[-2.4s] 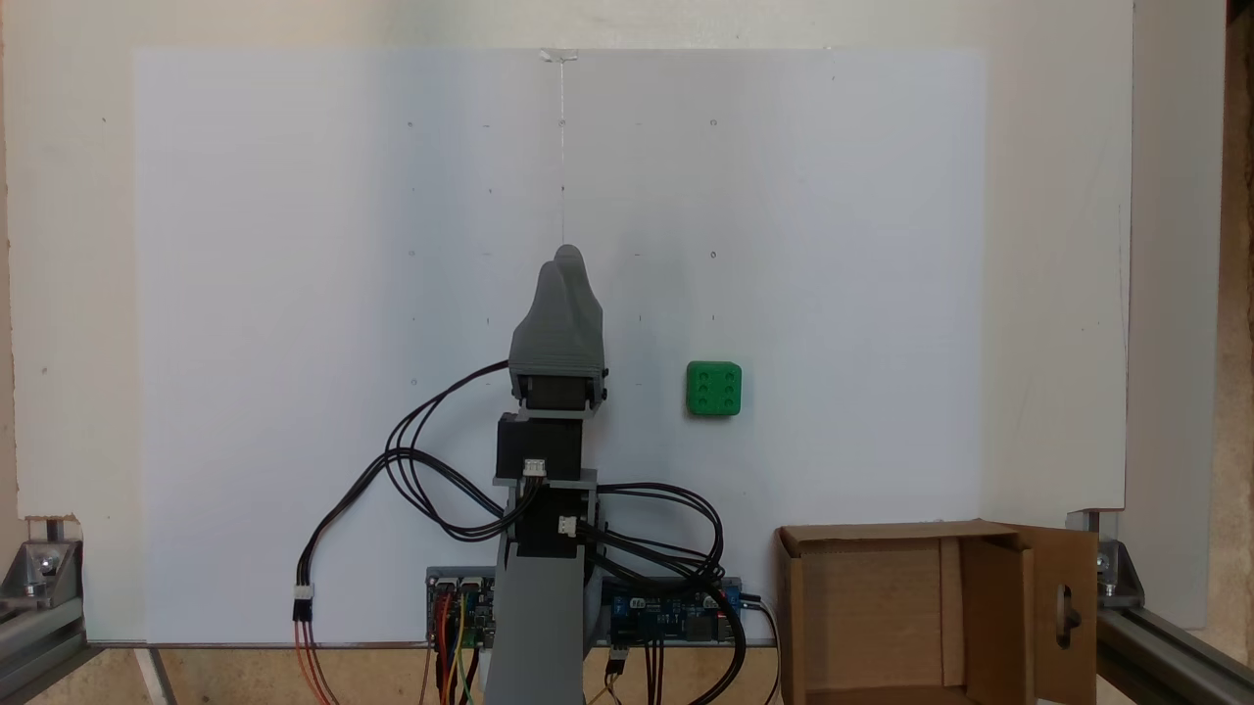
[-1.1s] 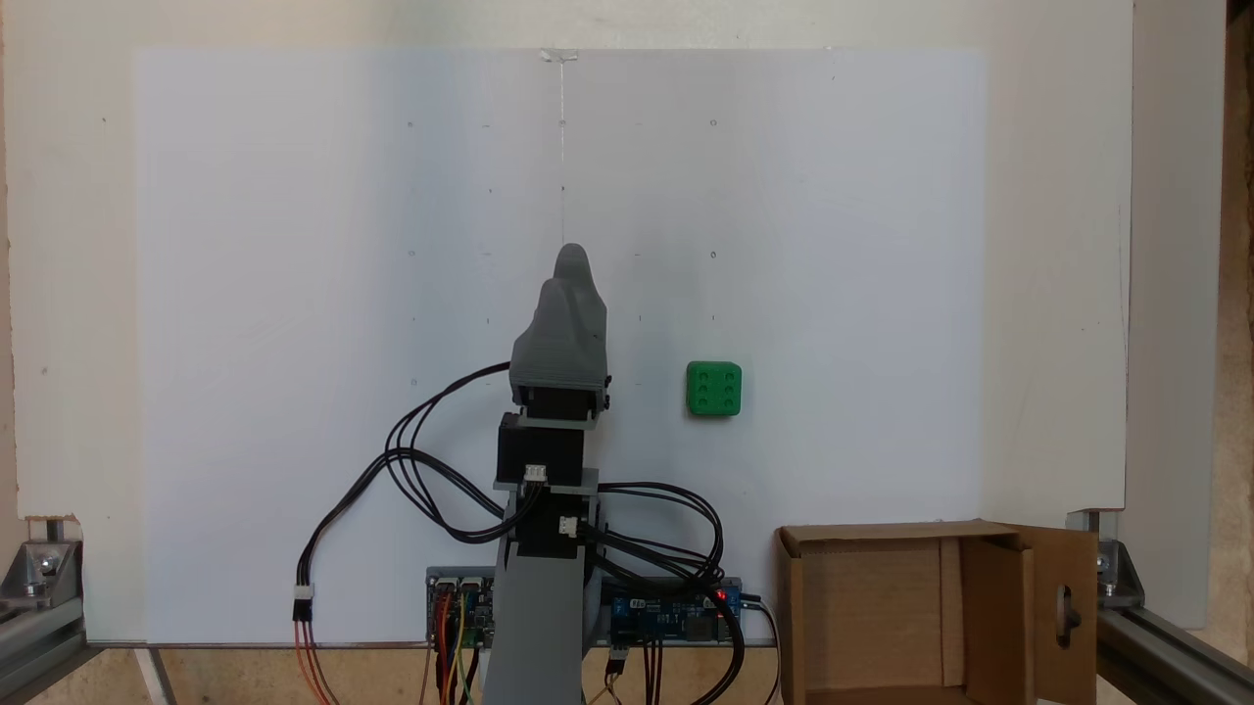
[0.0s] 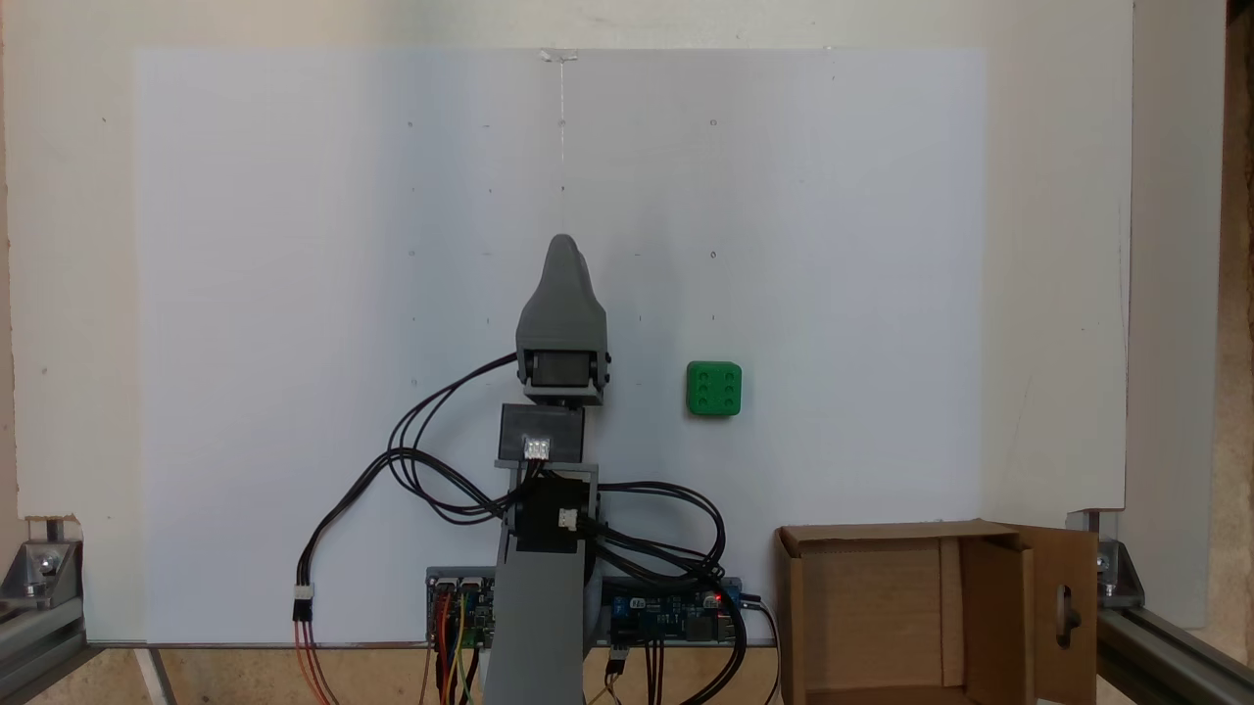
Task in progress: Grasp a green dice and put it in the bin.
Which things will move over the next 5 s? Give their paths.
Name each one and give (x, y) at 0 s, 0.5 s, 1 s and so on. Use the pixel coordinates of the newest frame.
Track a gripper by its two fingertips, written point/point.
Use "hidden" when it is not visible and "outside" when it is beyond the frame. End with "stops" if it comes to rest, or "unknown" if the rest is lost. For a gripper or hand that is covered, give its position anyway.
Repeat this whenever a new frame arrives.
grey robot gripper: (570, 249)/(562, 237) (609, 302)/(607, 290) (649, 354)/(651, 344) (688, 407)/(696, 398) (696, 407)/(704, 396) (703, 406)/(713, 394) (711, 405)/(721, 392) (703, 416)/(713, 404) (698, 417)/(717, 390) (698, 415)/(737, 360) (698, 413)/(745, 351)

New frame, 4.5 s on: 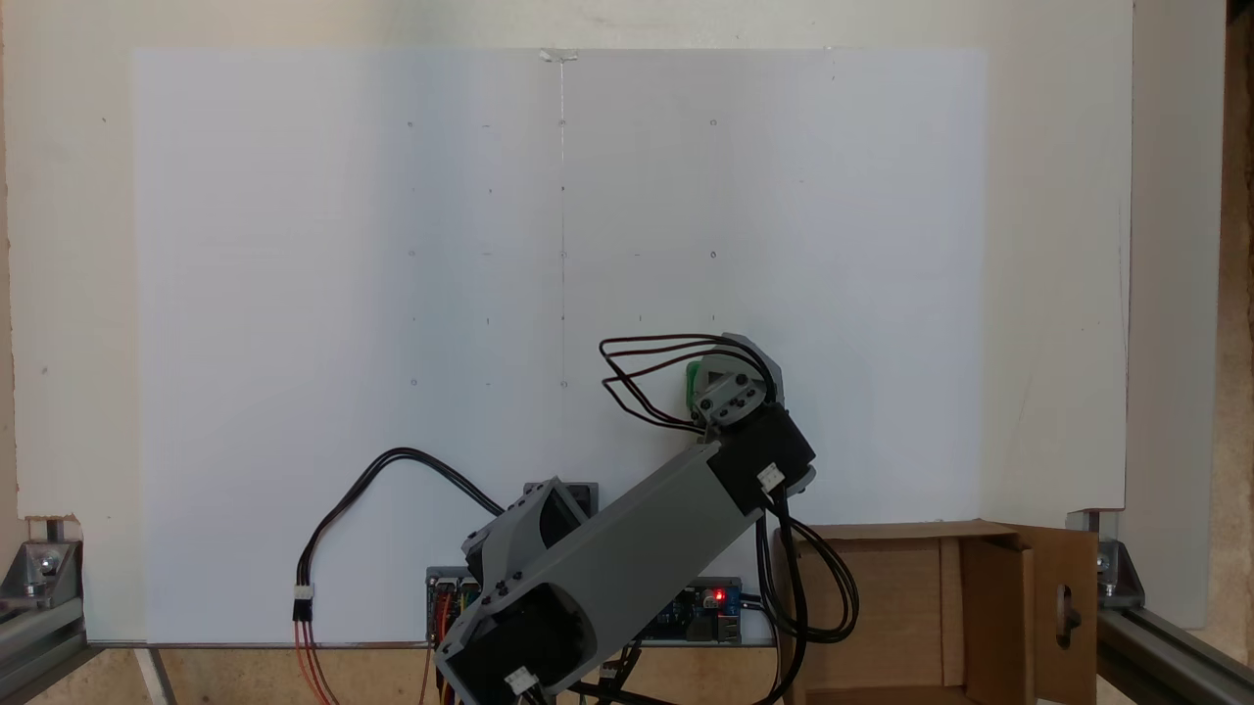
green dice: (713, 388) (713, 388) (713, 388) (713, 388) (713, 388) (713, 388) (713, 388) (715, 382) (740, 377) (769, 398) (853, 484)
grey robot gripper: (698, 415)/(737, 360) (698, 413)/(745, 351) (698, 413)/(743, 352) (698, 411)/(738, 356) (698, 409)/(734, 358) (698, 405)/(733, 358) (699, 405)/(727, 364) (705, 401)/(731, 360) (727, 397)/(755, 355) (753, 416)/(788, 377) (832, 499)/(878, 477)

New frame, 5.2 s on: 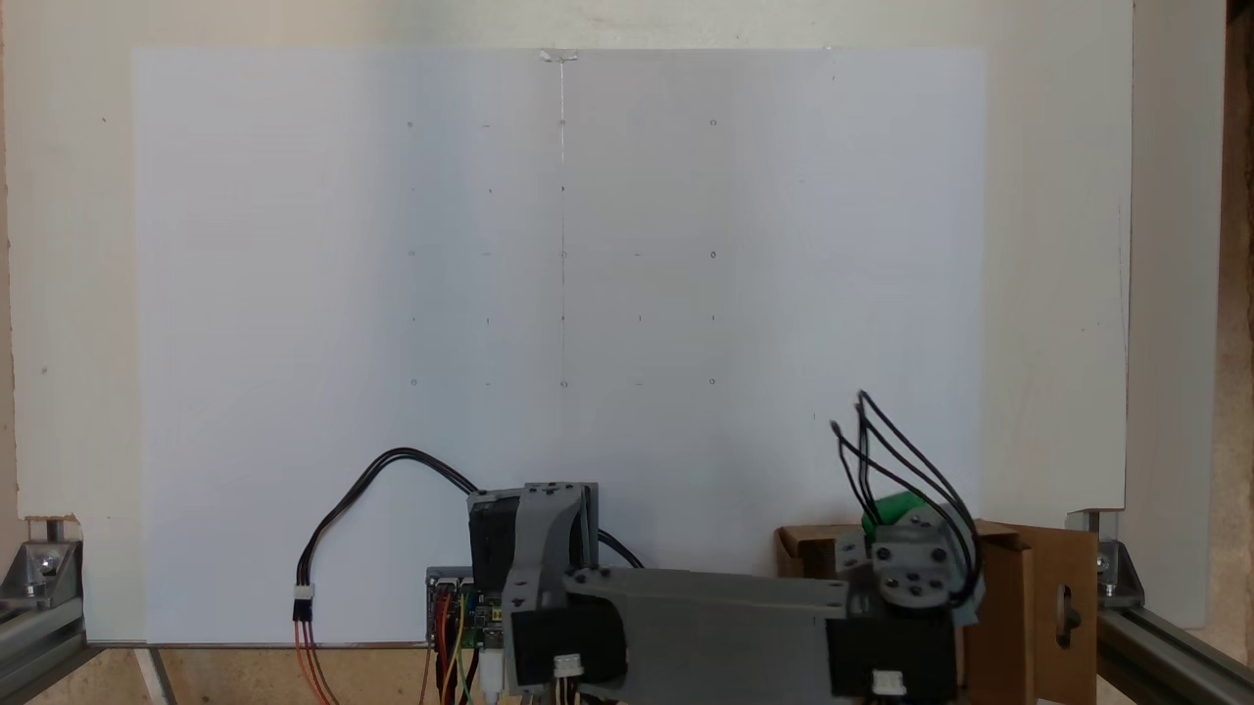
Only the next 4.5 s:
green dice: (899, 527) (905, 615) (913, 622) (920, 630) stops
grey robot gripper: (876, 539)/(927, 527) (880, 619)/(933, 627) (926, 585)/(991, 569) (971, 550)/(1049, 511) (837, 422)/(890, 370) (582, 230)/(586, 174) (553, 214)/(550, 182) (565, 229)/(562, 219) (566, 236)/(561, 241) (568, 242)/(561, 263)

